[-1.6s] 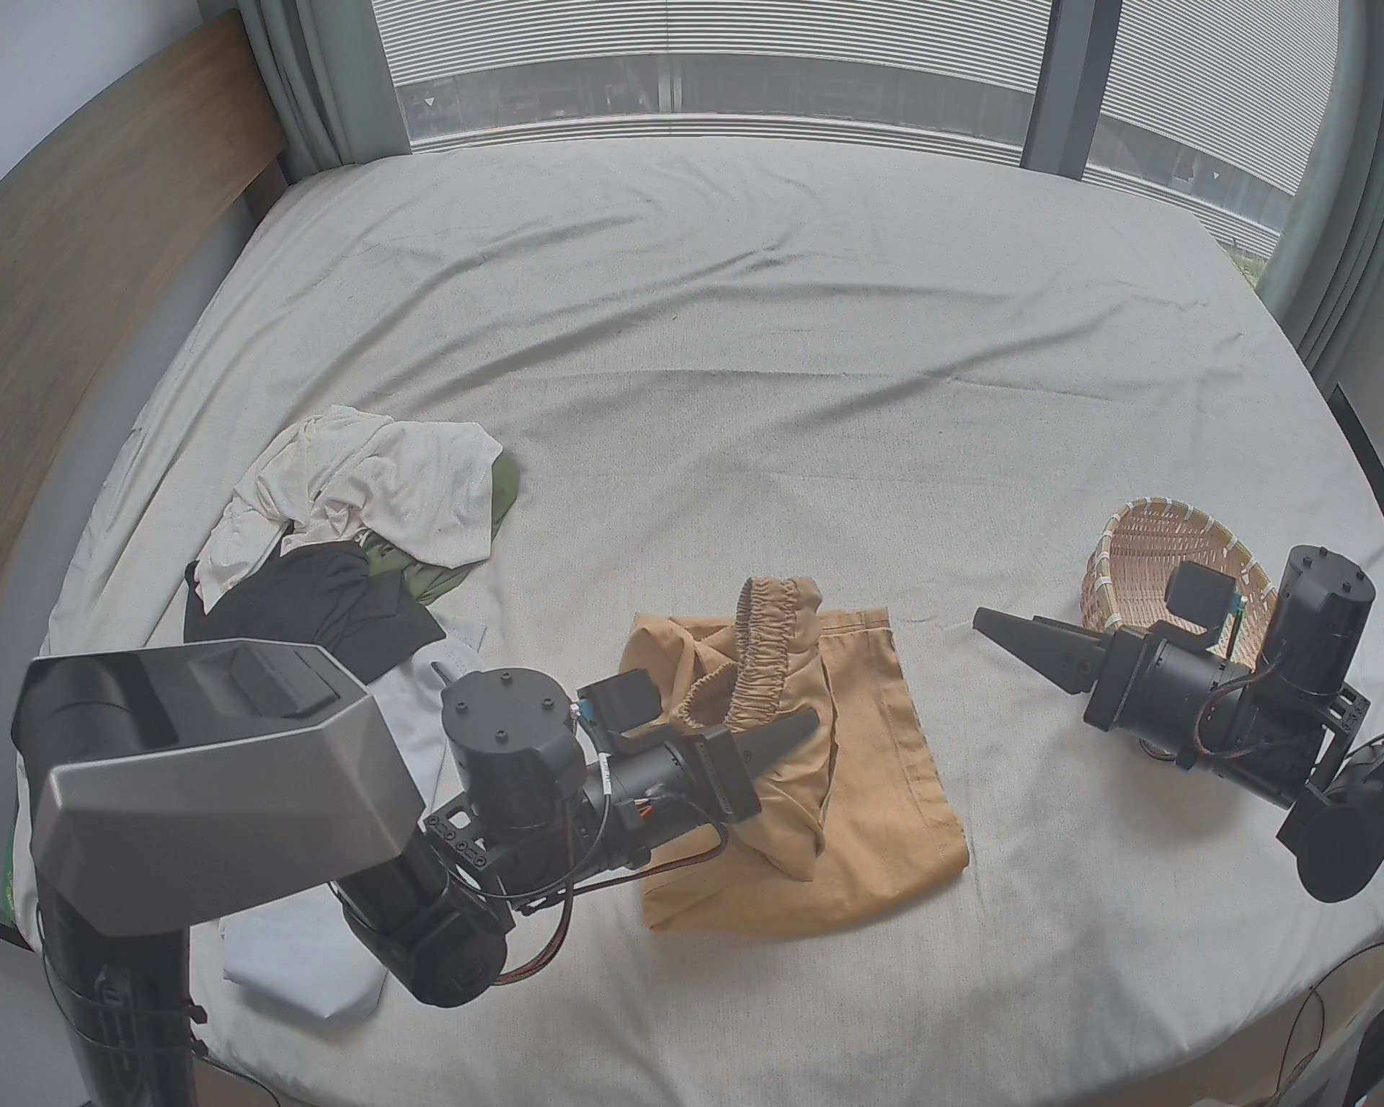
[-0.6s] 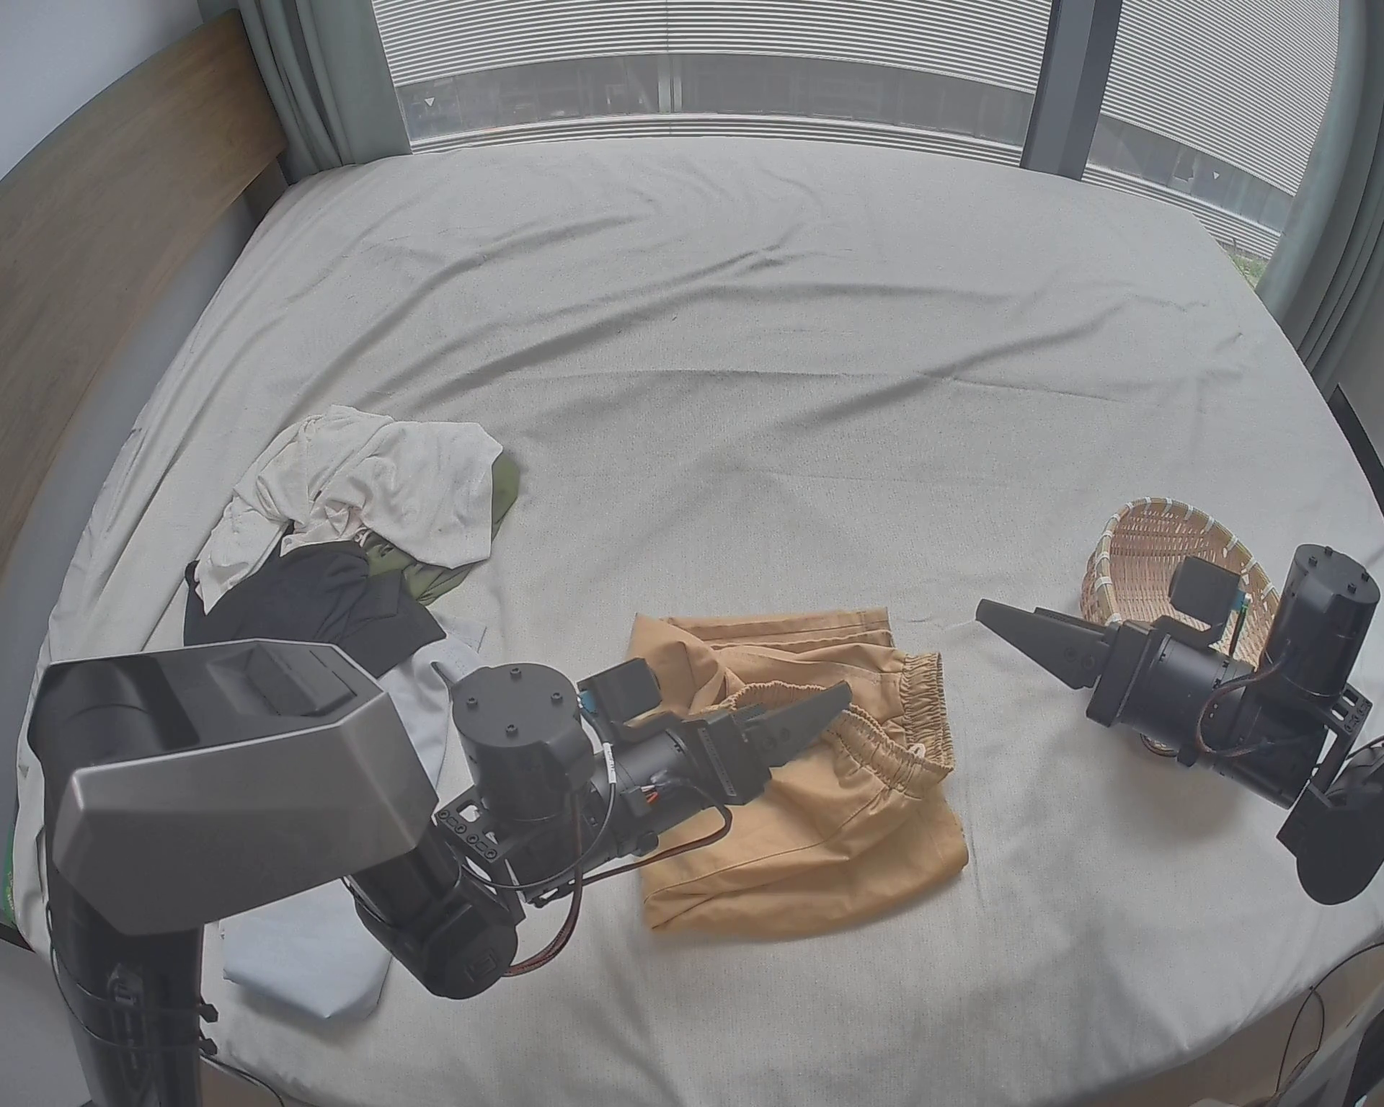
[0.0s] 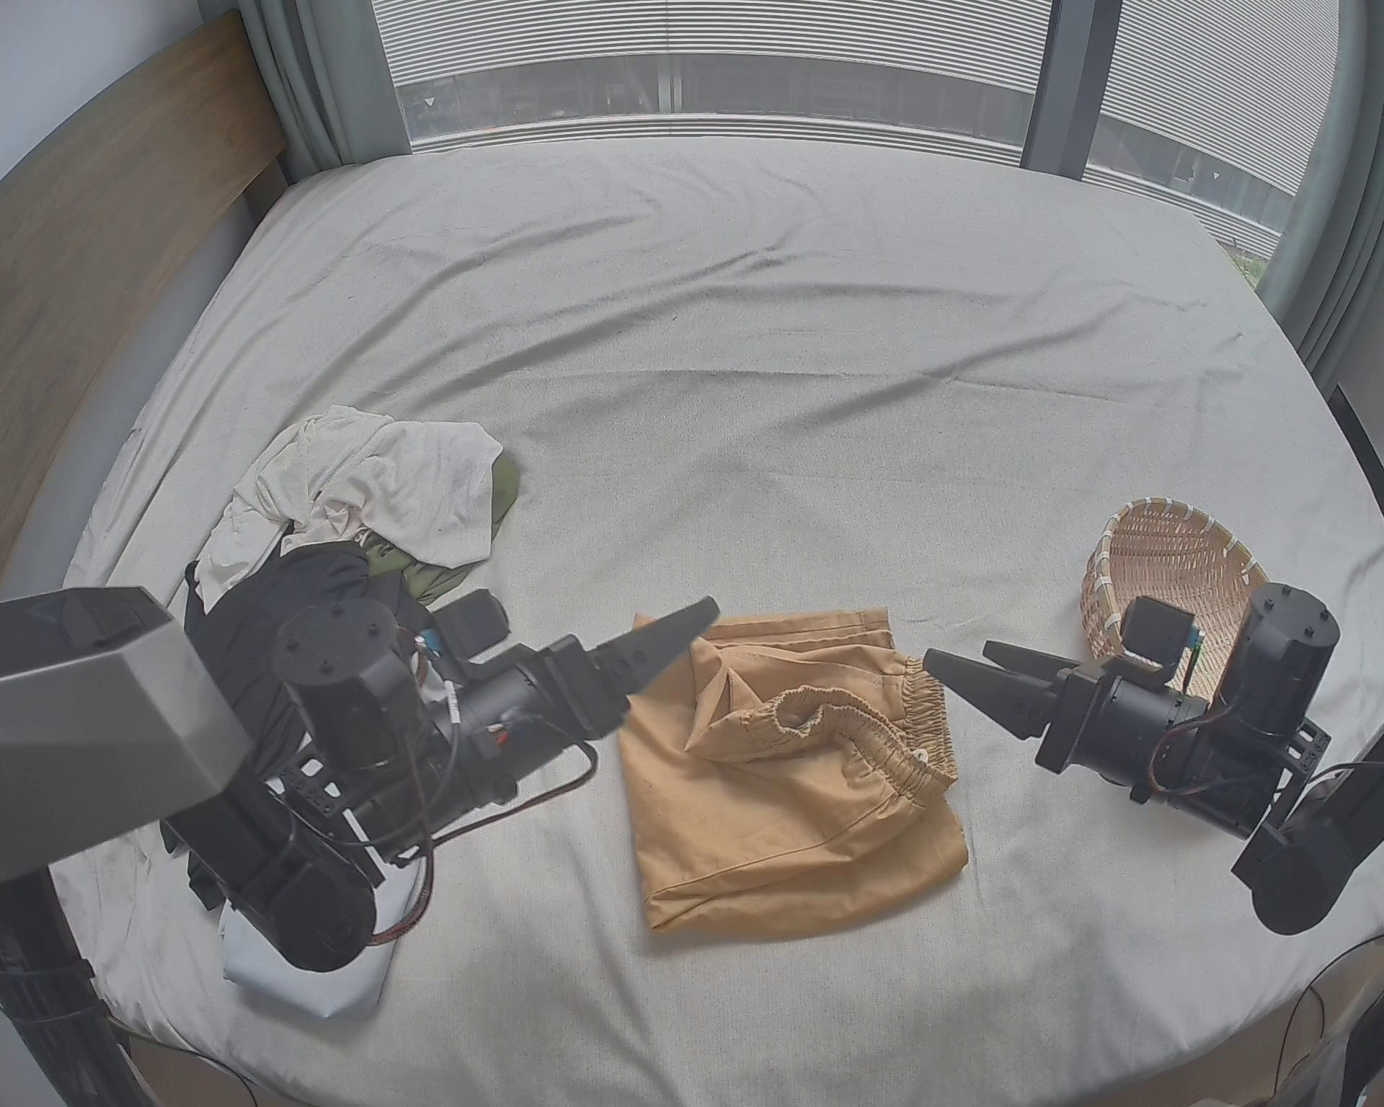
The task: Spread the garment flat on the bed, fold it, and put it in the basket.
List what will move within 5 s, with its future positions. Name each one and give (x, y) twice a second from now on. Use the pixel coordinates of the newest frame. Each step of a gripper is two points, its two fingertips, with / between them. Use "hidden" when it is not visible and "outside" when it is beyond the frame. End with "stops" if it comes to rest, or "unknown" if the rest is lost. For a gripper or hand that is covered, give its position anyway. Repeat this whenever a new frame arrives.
robot's left gripper: (619, 629)/(693, 598) (538, 626)/(604, 594) (540, 641)/(607, 612) (545, 647)/(613, 618) stops
robot's right gripper: (924, 656)/(983, 643) (794, 734)/(858, 691) (737, 763)/(804, 718) (726, 753)/(784, 715) (784, 712)/(787, 710) (884, 645)/(888, 644) (930, 633)/(934, 633) (935, 633)/(939, 632) (930, 672)/(997, 659) (940, 767)/(1004, 760) (926, 798)/(990, 793)

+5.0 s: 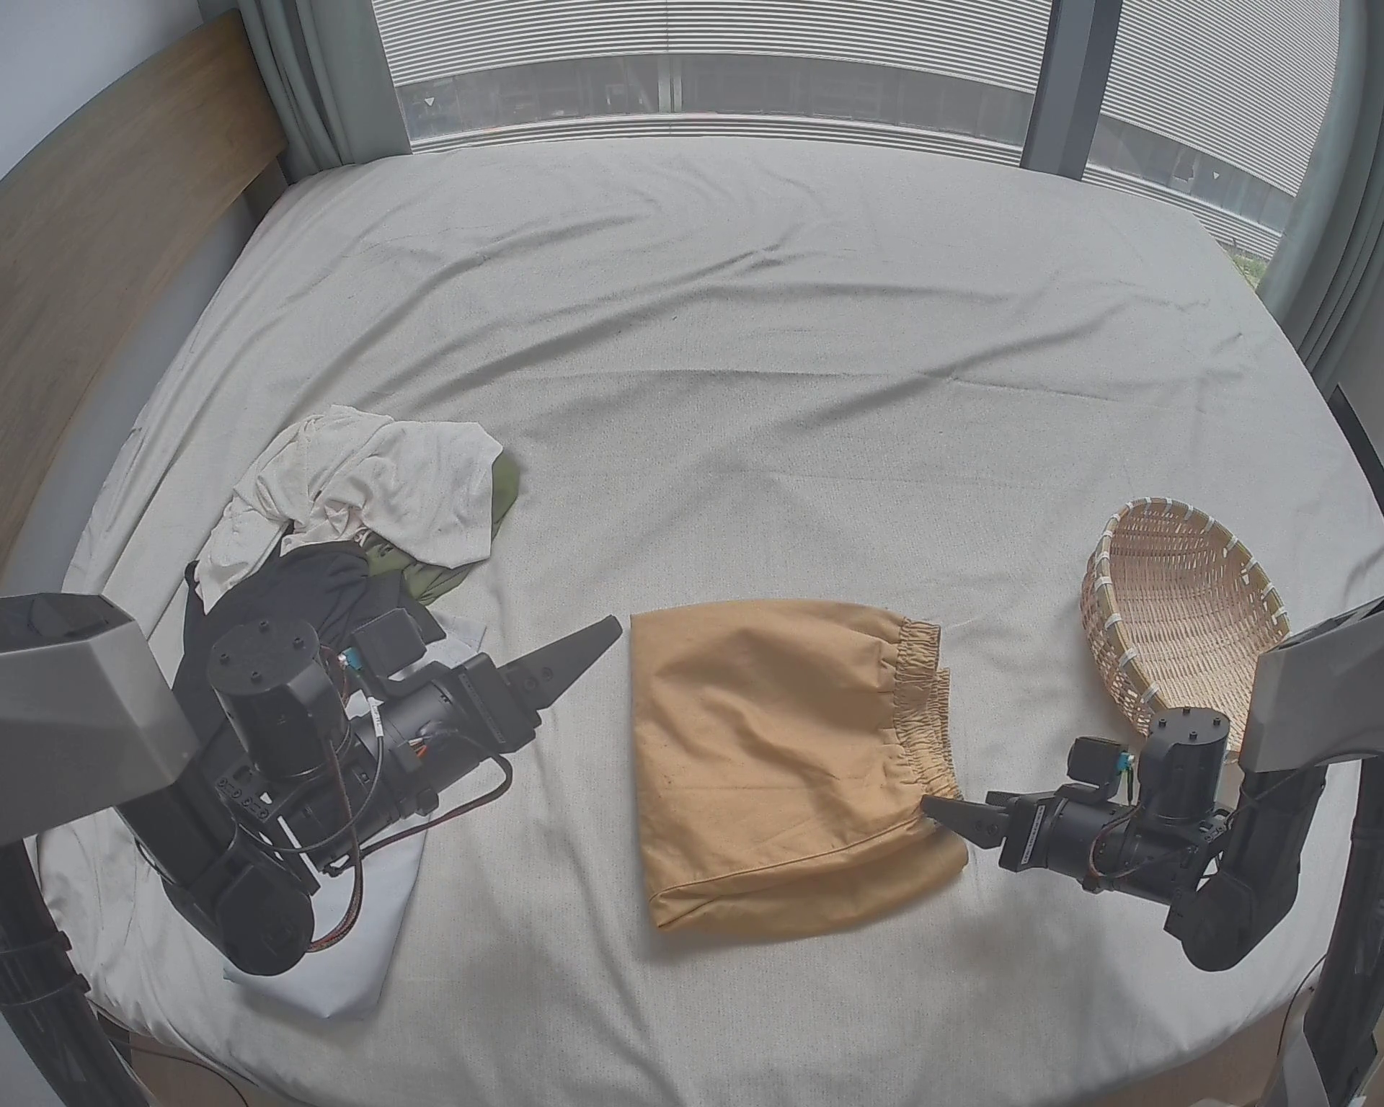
tan shorts: (794, 765) (794, 765) (794, 765) (792, 765) (788, 765) (789, 764) (800, 759) (802, 742) (841, 696) (929, 622) (1037, 553)
robot's left gripper: (544, 654)/(613, 627) (528, 669)/(610, 667) (496, 698)/(586, 726) (493, 704)/(583, 732) (493, 709)/(583, 738) (494, 712)/(584, 743) (499, 716)/(590, 753) stops
robot's right gripper: (926, 798)/(990, 793) (905, 822)/(969, 817) (884, 831)/(948, 830) (850, 815)/(913, 817) (879, 815)/(885, 815) (865, 808)/(871, 807) (877, 759)/(882, 757) (894, 720)/(898, 716) (925, 682)/(930, 676) (1033, 580)/(1037, 575) (1125, 507)/(1130, 505)

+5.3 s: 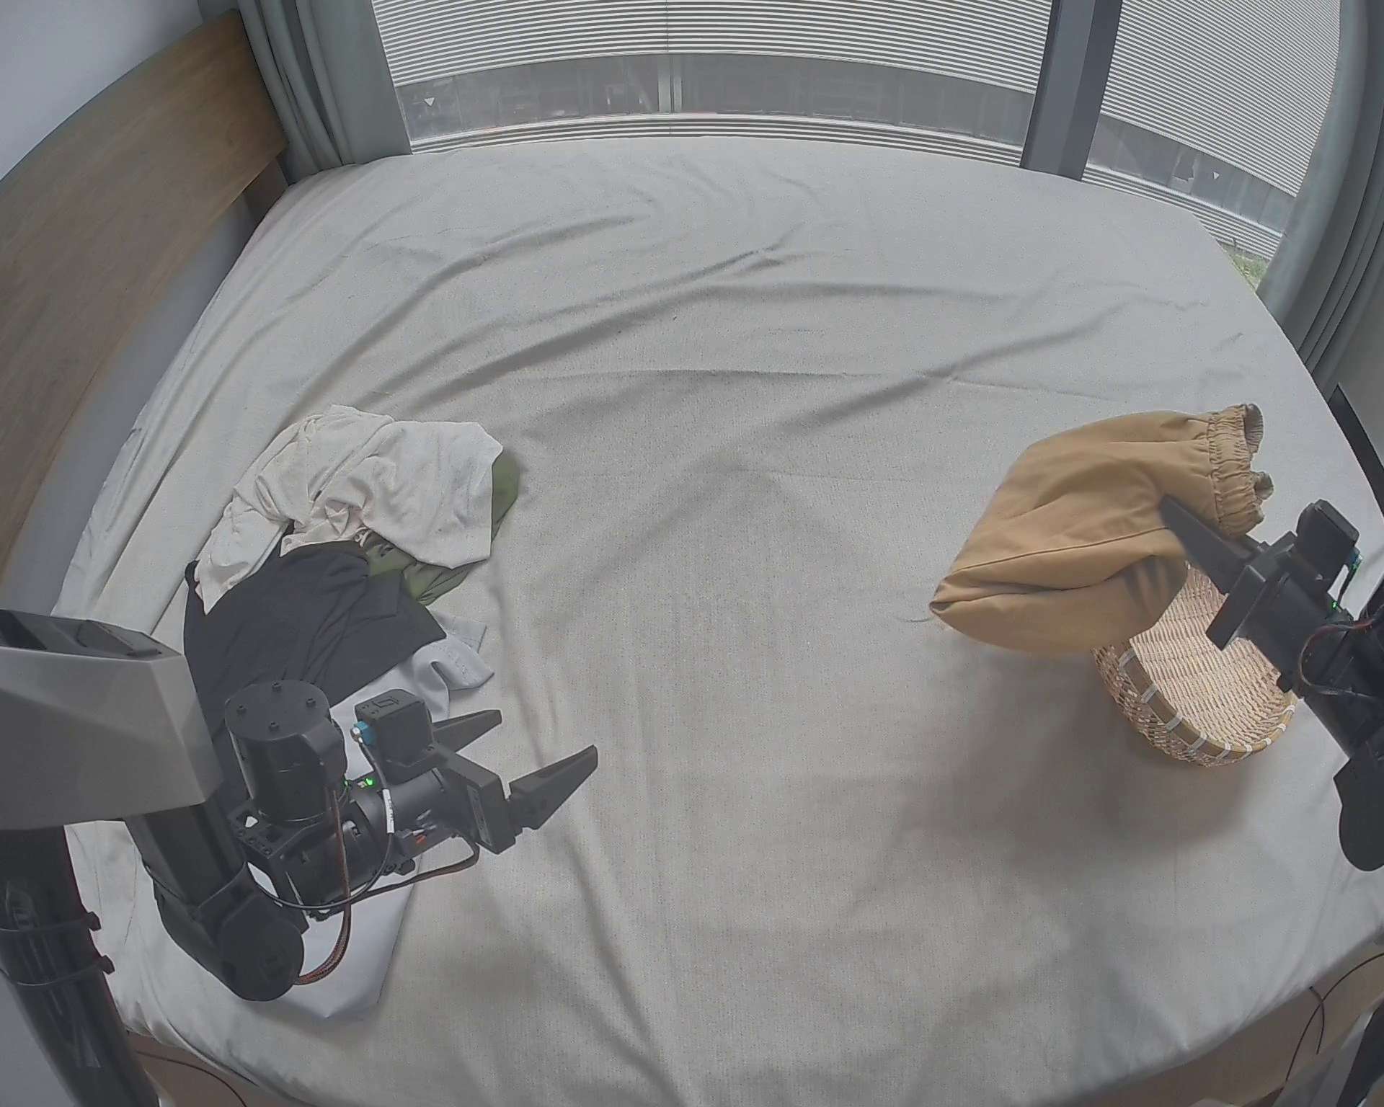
tan shorts: (1096, 528) (1163, 537) (1181, 558) (1183, 607) (1179, 608) (1164, 606) stops
robot's left gripper: (500, 715)/(591, 753) (500, 713)/(591, 752) (500, 714)/(591, 752) (500, 713)/(591, 751) (500, 712)/(591, 751) (481, 674)/(575, 712) (365, 631)/(459, 688) (283, 815)/(369, 893) (193, 911)/(268, 1012) (132, 940)/(211, 1015) (69, 922)/(155, 978)
robot's right gripper: (1178, 495)/(1184, 493) (1233, 517)/(1240, 515) (1237, 538)/(1259, 532) (1194, 552)/(1260, 525) (1126, 565)/(1193, 518) (963, 685)/(1038, 608) (1012, 709)/(1085, 615) (1169, 789)/(1222, 688) (1285, 848)/(1330, 757) (1288, 925)/(1355, 868) (1309, 918)/(1378, 874)

